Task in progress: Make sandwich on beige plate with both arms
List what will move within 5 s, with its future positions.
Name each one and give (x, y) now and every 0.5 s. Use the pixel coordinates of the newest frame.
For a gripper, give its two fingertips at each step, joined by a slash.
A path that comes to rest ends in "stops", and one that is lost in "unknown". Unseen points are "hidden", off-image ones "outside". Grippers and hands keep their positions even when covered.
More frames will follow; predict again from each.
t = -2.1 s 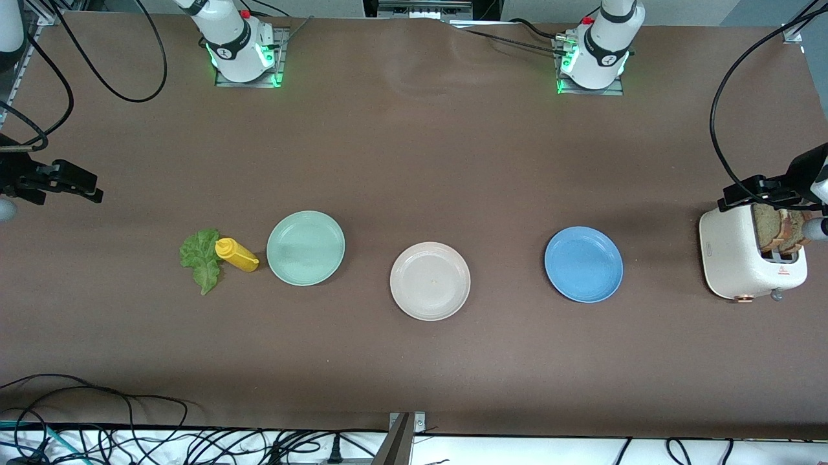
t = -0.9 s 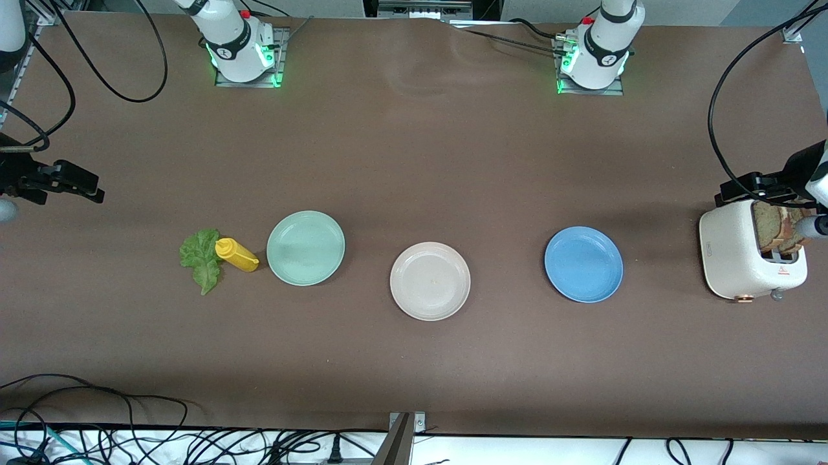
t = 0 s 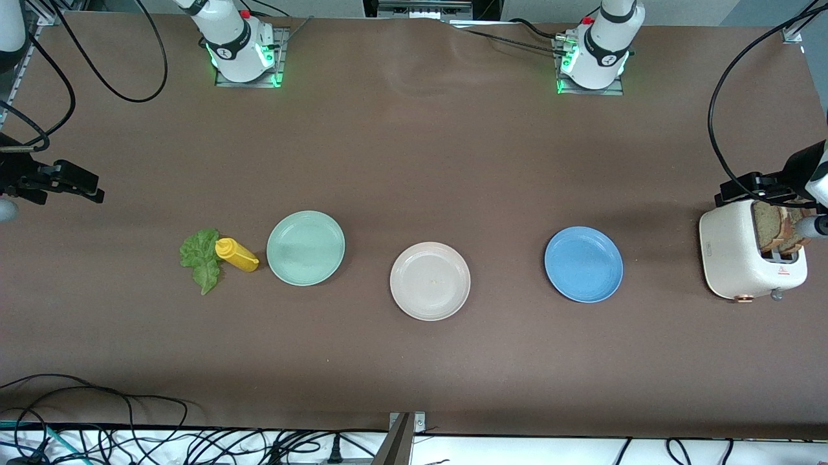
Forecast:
robot's left gripper: (717, 201)/(767, 200) (717, 201)/(767, 200) (717, 201)/(767, 200) (717, 201)/(767, 200) (717, 201)/(767, 200) (717, 201)/(767, 200) (717, 201)/(767, 200) (717, 201)/(767, 200) (717, 201)/(767, 200) (731, 201)/(781, 200) (777, 202)/(825, 202)

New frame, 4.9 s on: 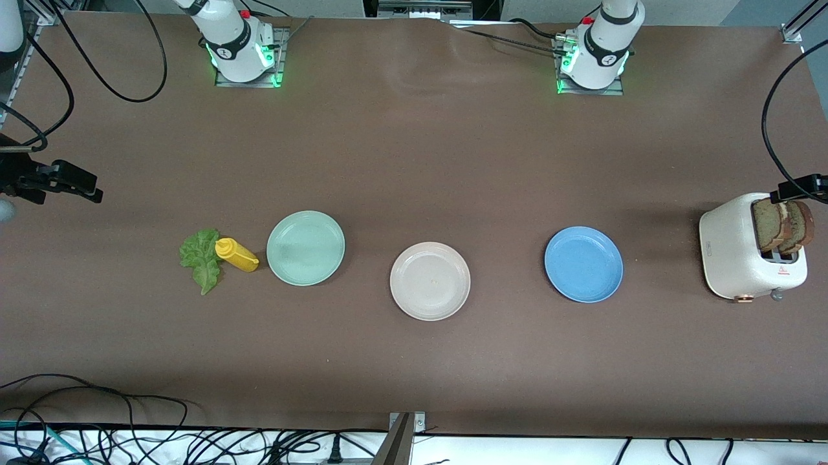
light brown bread slice: (767, 227) (767, 227) (767, 227) (770, 227) (780, 229) (677, 243) (556, 270) (475, 290) (436, 289) (422, 283) (430, 280)
robot's left gripper: (773, 198)/(823, 197) (770, 219)/(816, 218) (753, 223)/(790, 222) (768, 222)/(776, 222) (799, 218)/(805, 218) (689, 234)/(693, 234) (568, 263)/(571, 261) (475, 286)/(477, 284) (441, 285)/(444, 283) (426, 279)/(431, 276) (444, 296)/(470, 282)

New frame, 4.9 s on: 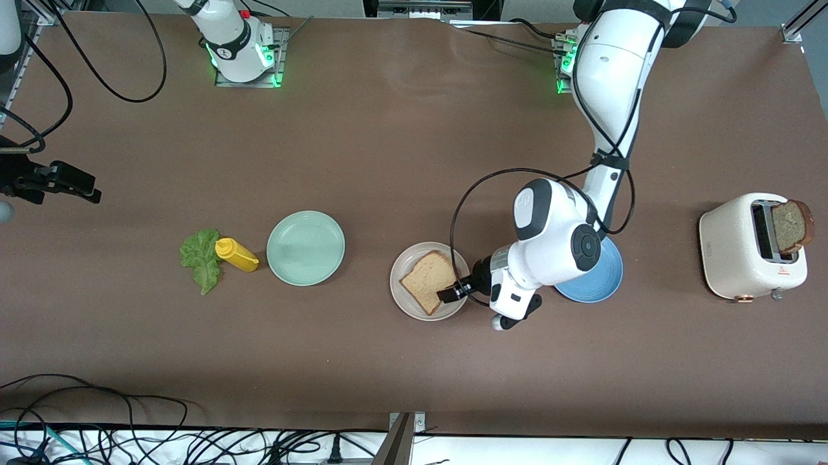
robot's left gripper: (437, 294)/(458, 283) (478, 301)/(508, 286) (559, 306)/(593, 288) (629, 276)/(672, 260) (672, 244)/(721, 233) (673, 234)/(721, 226) (678, 232)/(727, 224) (678, 231)/(727, 224) (689, 230)/(738, 221) stops
robot's right gripper: (44, 199)/(96, 198) (43, 199)/(95, 198) (70, 217)/(117, 217) (98, 247)/(141, 247) (124, 259)/(164, 258) (151, 271)/(187, 269) (170, 258)/(204, 256) (173, 257)/(205, 253) (181, 257)/(197, 254) (188, 256)/(188, 256) (180, 252)/(182, 252)

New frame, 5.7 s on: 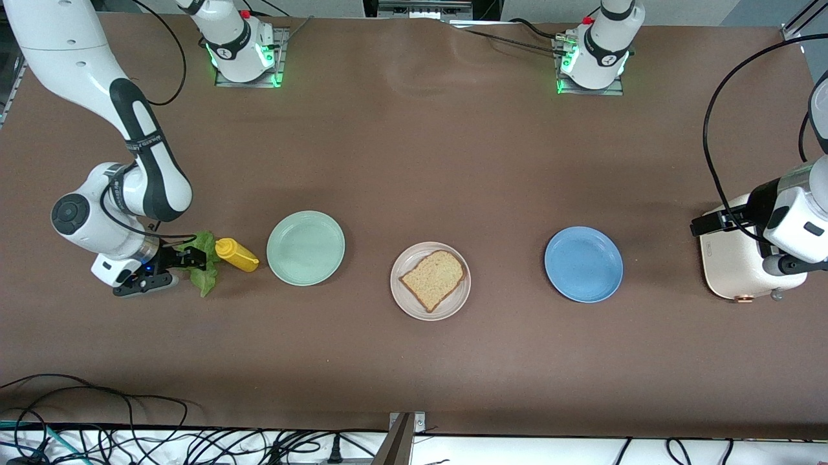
green lettuce leaf: (199, 261) (199, 261) (194, 262) (180, 251) (162, 221) (251, 241) (342, 261) (402, 275) (435, 273) stops
robot's left gripper: (693, 229)/(742, 220) (694, 229)/(742, 220) (693, 229)/(742, 220) (693, 229)/(741, 220) (693, 229)/(742, 220) (693, 229)/(741, 219) (692, 229)/(740, 219) (692, 229)/(740, 219) (692, 228)/(740, 219) (724, 226)/(772, 217) (796, 212)/outside
robot's right gripper: (169, 275)/(201, 267) (183, 276)/(202, 270) (192, 274)/(193, 273) (174, 260)/(175, 259) (159, 232)/(161, 231) (240, 237)/(241, 237) (332, 272)/(333, 272) (400, 292)/(401, 292) (429, 286)/(429, 286) (425, 279)/(426, 280) (421, 281)/(423, 282)

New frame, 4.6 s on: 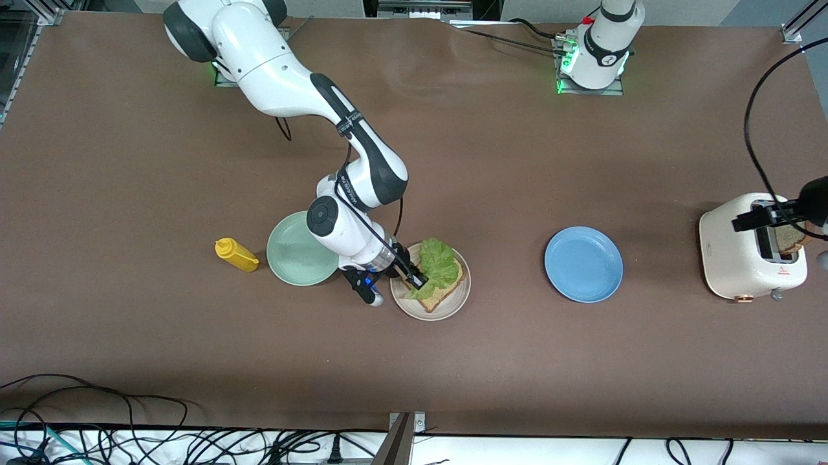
dark-crusted bread slice: (790, 227) (790, 227) (790, 227) (792, 227) (796, 226) (800, 225) (772, 226) (744, 228) (730, 228) stops
robot's left gripper: (733, 226)/(781, 216) (806, 208)/outside (800, 221)/outside (787, 224)/(826, 219) (798, 221)/(807, 221) (818, 216)/(824, 216) (764, 213)/(768, 213) (747, 216)/(751, 215) stops
robot's right gripper: (424, 279)/(424, 280) (420, 280)/(424, 283) (410, 272)/(432, 287) (347, 269)/(379, 280) (262, 263)/(294, 261) (203, 252)/(225, 228) (171, 260)/(180, 222) (189, 270)/(190, 232) (219, 275)/(219, 240) (240, 273)/(240, 240) (251, 273)/(250, 246)

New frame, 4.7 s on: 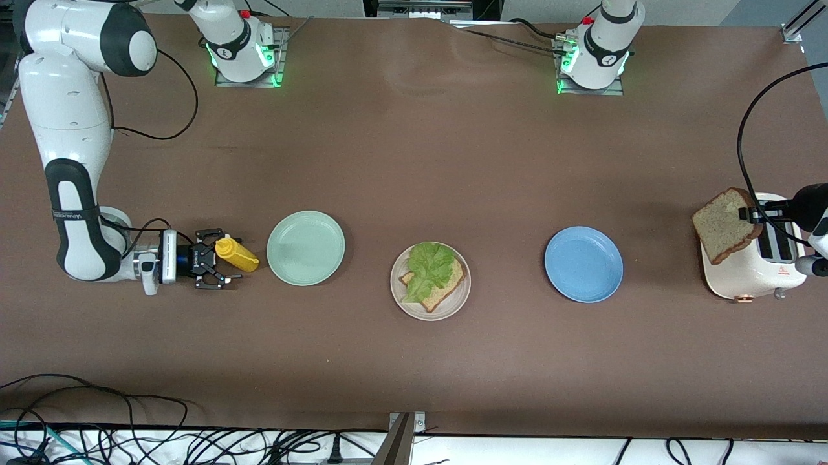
yellow mustard bottle: (237, 254) (233, 261) (227, 268) (253, 271) (287, 256) (322, 241) (350, 233) (359, 246) (355, 257) (333, 264) (288, 264)
robot's right gripper: (242, 274)/(242, 241) (253, 271)/(253, 249) (236, 276)/(237, 262) (254, 271)/(257, 260) (303, 250)/(308, 240) (319, 228)/(325, 219) (336, 235)/(340, 225) (341, 246)/(344, 237) (339, 253)/(343, 243) (310, 267)/(315, 256) (267, 277)/(269, 266)

